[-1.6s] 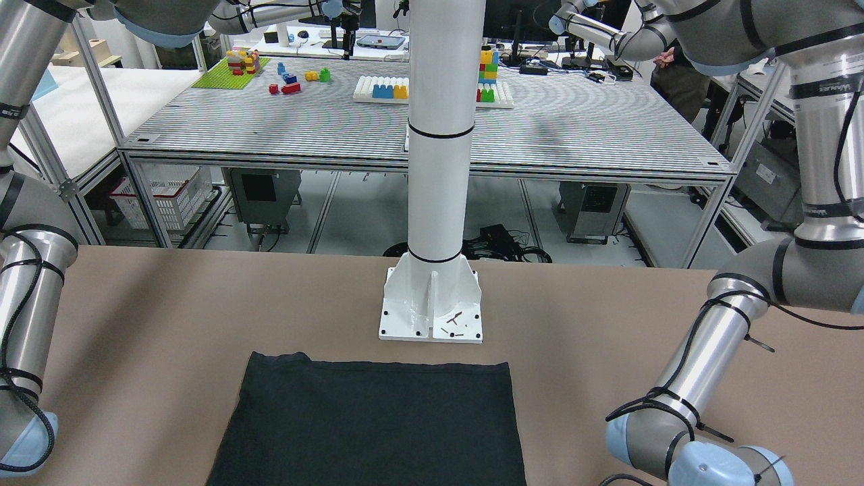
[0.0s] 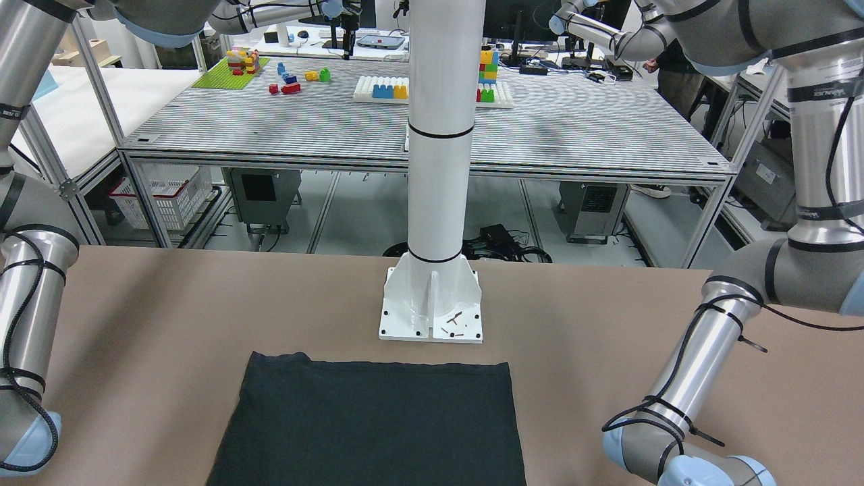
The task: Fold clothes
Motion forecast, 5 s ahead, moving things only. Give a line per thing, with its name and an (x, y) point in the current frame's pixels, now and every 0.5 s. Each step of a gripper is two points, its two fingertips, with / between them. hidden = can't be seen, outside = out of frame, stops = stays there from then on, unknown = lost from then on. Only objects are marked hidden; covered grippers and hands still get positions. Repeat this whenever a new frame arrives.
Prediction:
left gripper: outside outside outside outside outside outside outside outside outside (185, 375)/(154, 392) (220, 377)/(189, 392)
right gripper: outside outside outside outside outside outside outside (506, 470)/(564, 474) (498, 428)/(548, 441) (489, 386)/(532, 409) (487, 383)/(528, 406)

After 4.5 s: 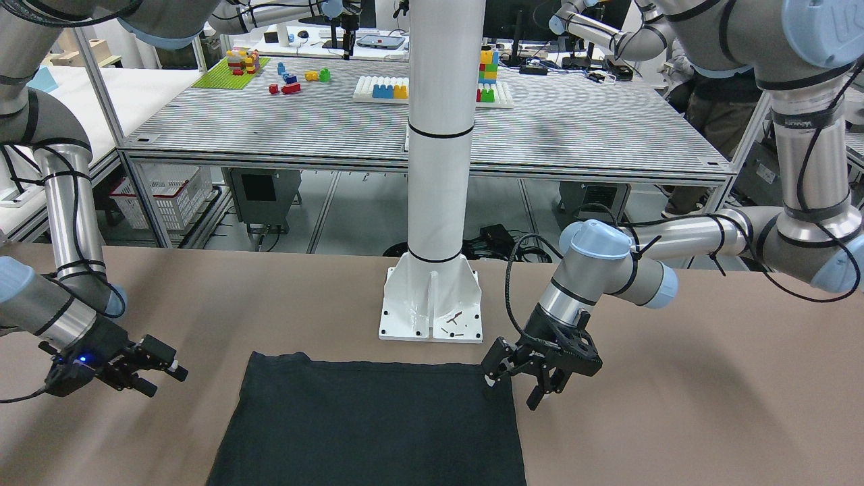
left gripper: (185, 375)/(154, 392) (222, 378)/(191, 392) (241, 371)/(211, 384) (256, 361)/(226, 375) (269, 354)/(241, 367) (272, 356)/(251, 365) (262, 357)/(258, 361) (251, 353)/(248, 358) (240, 350)/(237, 355) stops
right gripper: (489, 383)/(531, 406) (486, 383)/(528, 406) (487, 384)/(529, 407) (488, 384)/(530, 407) (489, 385)/(531, 408) (488, 385)/(530, 407) (485, 378)/(528, 401) (483, 360)/(523, 380) (481, 342)/(518, 359) (482, 354)/(520, 366) (482, 362)/(519, 373)

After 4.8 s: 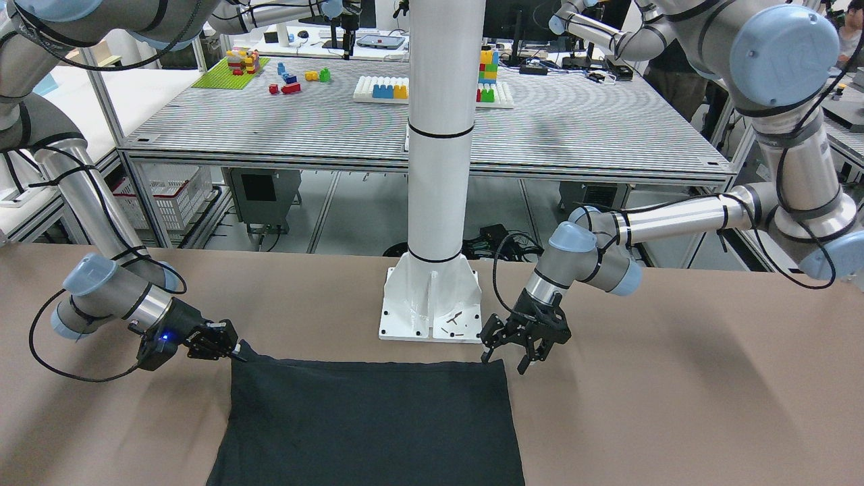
dark cloth garment: (367, 424) (367, 424) (367, 424) (367, 424) (367, 424) (367, 424) (367, 424) (367, 412) (366, 398) stops
left gripper: (240, 350)/(238, 356) (240, 350)/(237, 357) (239, 351)/(237, 357) (239, 351)/(236, 358) (239, 351)/(236, 358) (239, 350)/(236, 357) (239, 350)/(236, 357) (240, 325)/(238, 332) (232, 307)/(231, 315) (214, 323)/(212, 331) (196, 339)/(193, 347)
right gripper: (483, 362)/(521, 373) (480, 363)/(517, 373) (478, 364)/(513, 373) (475, 364)/(509, 372) (477, 363)/(506, 370) (481, 360)/(499, 364) (485, 355)/(492, 357) (495, 319)/(499, 323) (495, 288)/(498, 293) (502, 301)/(505, 306) (509, 314)/(512, 320)

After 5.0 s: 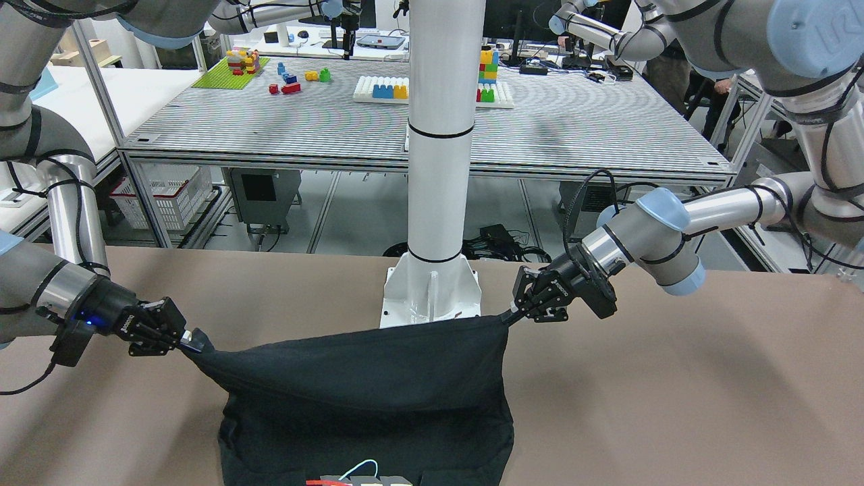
dark cloth garment: (367, 404) (358, 430) (350, 456) (351, 465) (354, 470) stops
left gripper: (196, 339)/(193, 347) (176, 407)/(171, 411) (156, 475)/(149, 475) outside outside outside outside outside outside outside outside
right gripper: (509, 315)/(512, 320) (515, 368)/(520, 373) (522, 421)/(528, 427) outside outside outside outside outside outside outside outside

